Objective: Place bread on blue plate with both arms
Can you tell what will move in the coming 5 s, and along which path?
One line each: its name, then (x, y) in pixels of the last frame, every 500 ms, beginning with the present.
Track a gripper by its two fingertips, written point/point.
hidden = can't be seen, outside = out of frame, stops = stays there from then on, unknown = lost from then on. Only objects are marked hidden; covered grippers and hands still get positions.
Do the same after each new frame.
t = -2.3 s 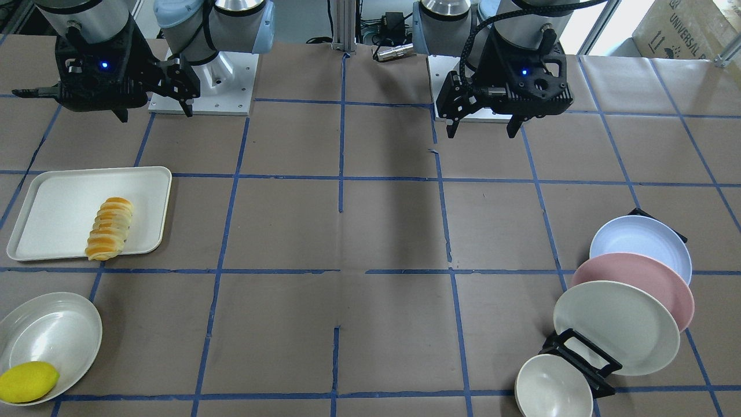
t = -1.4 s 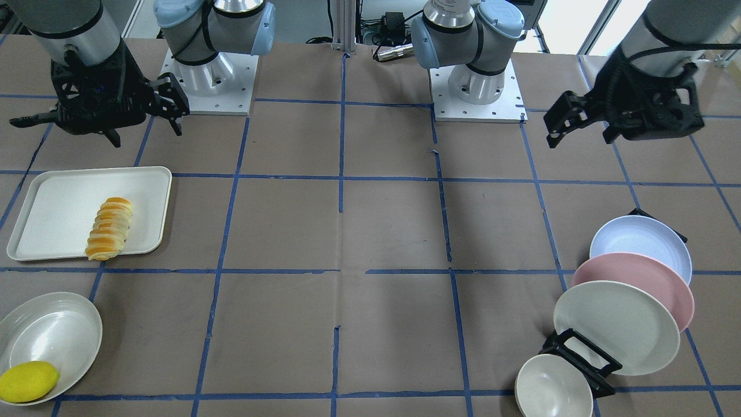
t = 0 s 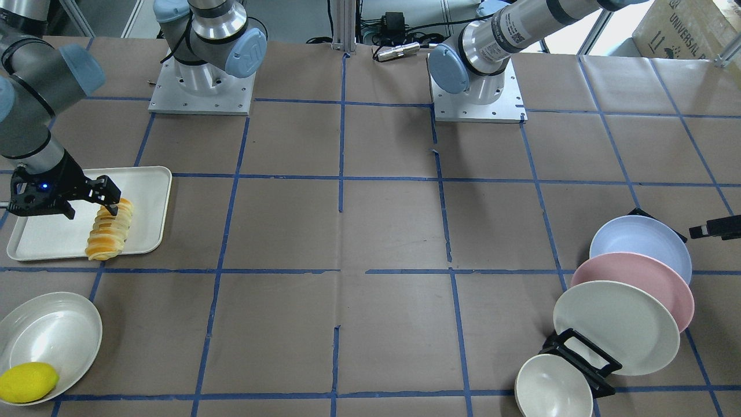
bread roll: (110, 228) (110, 228) (110, 229) (109, 229) (108, 230) (100, 196) (89, 148) (98, 120) (140, 127) (192, 152) (208, 176)
blue plate: (640, 255) (640, 255) (642, 251) (644, 245) (647, 238) (643, 211) (637, 175) (582, 151) (471, 159) (383, 208) (354, 234)
robot's left gripper: (719, 233)/(691, 231) (695, 268)/(668, 265) (681, 273)/(658, 270) (669, 269)/(664, 268) (681, 255)/(677, 255) (702, 227)/(699, 226) (706, 182)/(703, 182) (636, 144)/(632, 144) (514, 157)/(510, 157) (424, 211)/(420, 211) (378, 247)/(374, 247)
robot's right gripper: (116, 213)/(76, 216) (116, 224)/(78, 227) (125, 230)/(88, 233) (125, 234)/(94, 236) (113, 236)/(106, 237) (102, 221)/(96, 222) (89, 161)/(84, 161) (93, 117)/(86, 117) (149, 136)/(142, 136) (200, 155)/(193, 155) (211, 167)/(205, 167)

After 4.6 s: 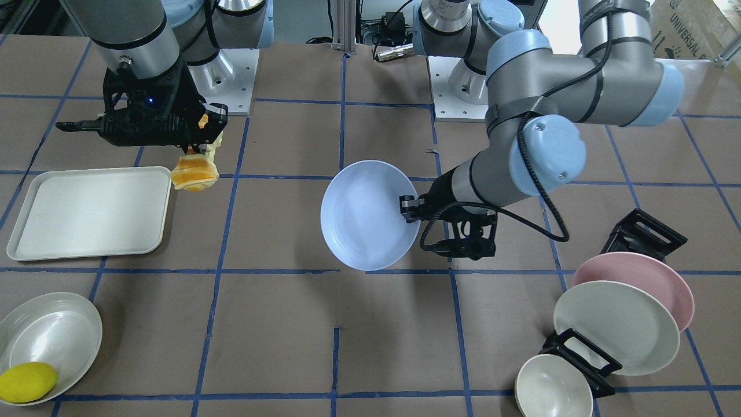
bread roll: (199, 155) (210, 180) (220, 204) (247, 218) (280, 230) (315, 243) (339, 256) (338, 266) stops
blue plate: (370, 215) (352, 237) (333, 259) (338, 263) stops
robot's left gripper: (413, 217)/(409, 217) (376, 252)/(373, 252) (369, 261)/(365, 261) (399, 264)/(368, 264) (474, 225)/(427, 229) (533, 160)/(480, 167) (518, 139)/(464, 143) (511, 142)/(455, 141) (526, 144)/(471, 142) stops
robot's right gripper: (202, 156)/(195, 156) (214, 170)/(207, 170) (224, 200)/(218, 200) (240, 216)/(234, 217) (303, 231)/(298, 232) (339, 245)/(335, 247) (346, 251)/(342, 253) (353, 249)/(337, 259) (362, 241)/(325, 262) (324, 215)/(278, 235) (218, 195)/(155, 207)

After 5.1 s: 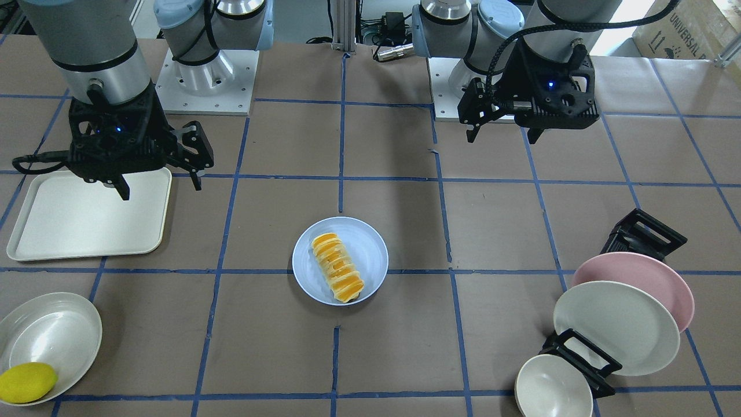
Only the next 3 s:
robot's right gripper: (198, 187)/(132, 196) (190, 134)/(124, 141) (202, 121)/(141, 129) (206, 126)/(147, 134) stops

